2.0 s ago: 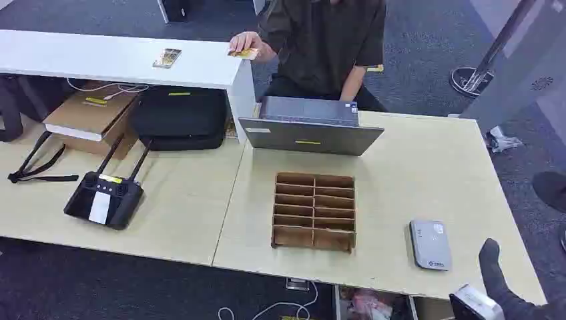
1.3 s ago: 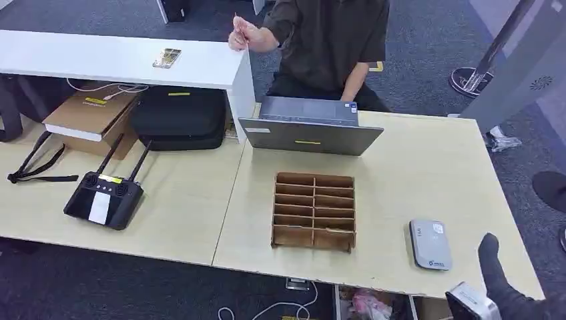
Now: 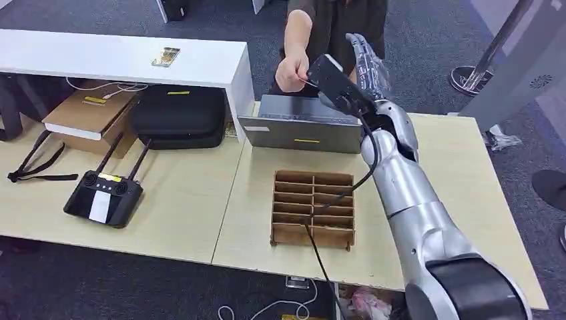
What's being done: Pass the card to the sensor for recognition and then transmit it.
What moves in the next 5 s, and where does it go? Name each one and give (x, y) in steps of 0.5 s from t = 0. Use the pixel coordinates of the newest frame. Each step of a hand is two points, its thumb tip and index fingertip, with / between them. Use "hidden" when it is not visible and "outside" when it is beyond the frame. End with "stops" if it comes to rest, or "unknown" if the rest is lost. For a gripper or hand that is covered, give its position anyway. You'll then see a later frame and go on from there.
yellow printed card: (309, 82) hidden hidden (333, 90) (378, 89) (422, 125) (435, 176) (440, 228) (435, 218) (444, 201) (458, 205)
robot hand: (324, 95)/(348, 34) (333, 73)/(341, 45) (343, 61)/(340, 55) (346, 78)/(347, 68) (391, 83)/(397, 74) (437, 120)/(443, 113) (449, 171)/(457, 166) (453, 225)/(463, 221) (448, 214)/(459, 211) (457, 198)/(467, 192) (470, 203)/(479, 197)
human hand on the left: (302, 75)/(299, 81) (309, 69)/(305, 79) (315, 63)/(311, 79) (322, 79)/(319, 90) outside outside outside outside outside outside outside

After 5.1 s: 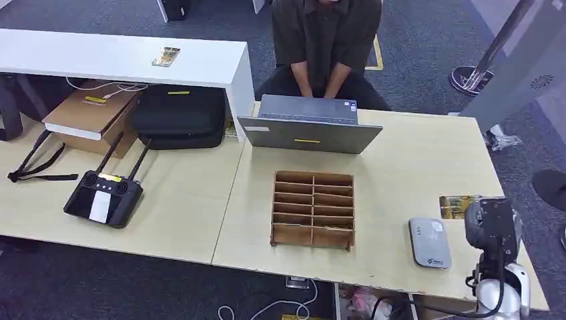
yellow printed card: (461, 207) (447, 214) (440, 225) (448, 241) (451, 246) (481, 233) (502, 218) (495, 202) (477, 157) (456, 138) (427, 104)
robot hand: (472, 205)/(481, 200) (459, 212)/(468, 208) (452, 222)/(463, 221) (461, 237)/(471, 236) (465, 243)/(474, 239) (491, 237)/(500, 230) (506, 228)/(517, 217) (499, 211)/(511, 200) (482, 165)/(492, 155) (462, 144)/(473, 134) (434, 110)/(446, 98)
human hand on the left: outside outside outside outside outside outside outside (288, 96)/(284, 101) (299, 83)/(299, 90) (312, 80)/(316, 87) (331, 69)/(334, 80)

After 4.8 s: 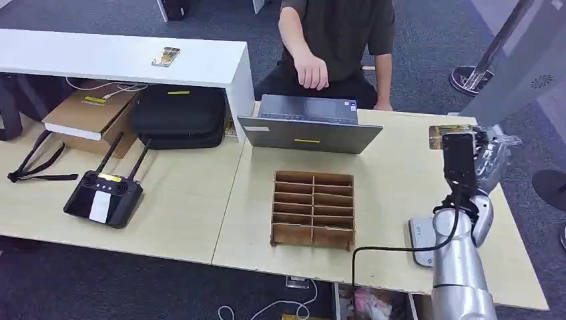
yellow printed card: (451, 137) (391, 56) (364, 69) (363, 83) (358, 86) (265, 61) (228, 56) (214, 57) stops
robot hand: (458, 142)/(470, 133) (398, 62)/(411, 45) (371, 71)/(376, 56) (368, 83)/(373, 70) (366, 89)/(367, 71) (355, 101)/(387, 55) (358, 109)/(399, 53) (377, 120)/(423, 66) (435, 157)/(503, 118) (463, 199)/(537, 165) (450, 232)/(515, 189)
human hand on the left: (324, 77)/(326, 87) (341, 57)/(346, 70) (339, 58)/(345, 63) (346, 72)/(353, 74) (345, 75)/(352, 75) (265, 47)/(261, 50) (228, 43)/(221, 43) (212, 51)/(205, 47) (217, 67)/(209, 67) stops

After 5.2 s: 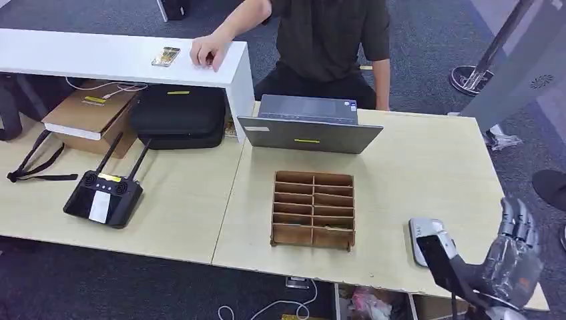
robot hand: (445, 245)/(506, 199) (426, 264)/(470, 219) (414, 267)/(446, 217) (378, 247)/(390, 194) (380, 244)/(388, 194) (418, 251)/(436, 200) (395, 267)/(410, 215) (376, 268)/(391, 216) (359, 266)/(374, 214) (341, 263)/(357, 212) (333, 259)/(347, 209)

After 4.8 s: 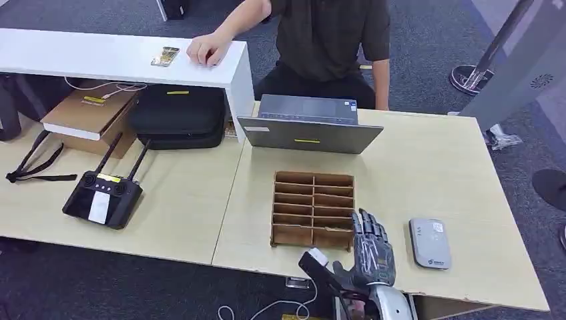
robot hand: (336, 262)/(354, 213) (327, 255)/(336, 204) (322, 257)/(328, 207) (318, 253)/(316, 204) (327, 249)/(326, 201) (335, 245)/(337, 197) (336, 244)/(339, 194) (336, 247)/(338, 198) (339, 250)/(341, 202) stops

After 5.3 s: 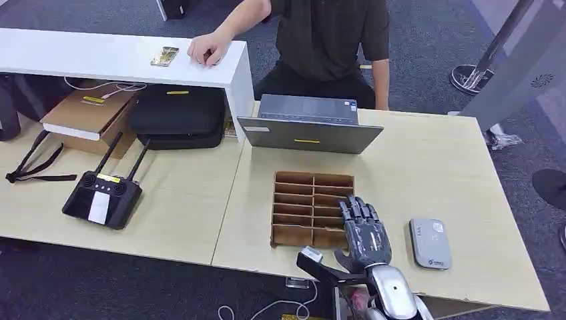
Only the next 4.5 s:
human hand on the left: (209, 65)/(203, 63) (206, 60)/(201, 58) (204, 55)/(199, 52) (205, 50)/(200, 52) (206, 46)/(202, 52) (208, 42)/(204, 53) (208, 42)/(204, 54) (206, 47)/(204, 55) (207, 56)/(203, 60) (209, 61)/(202, 63)

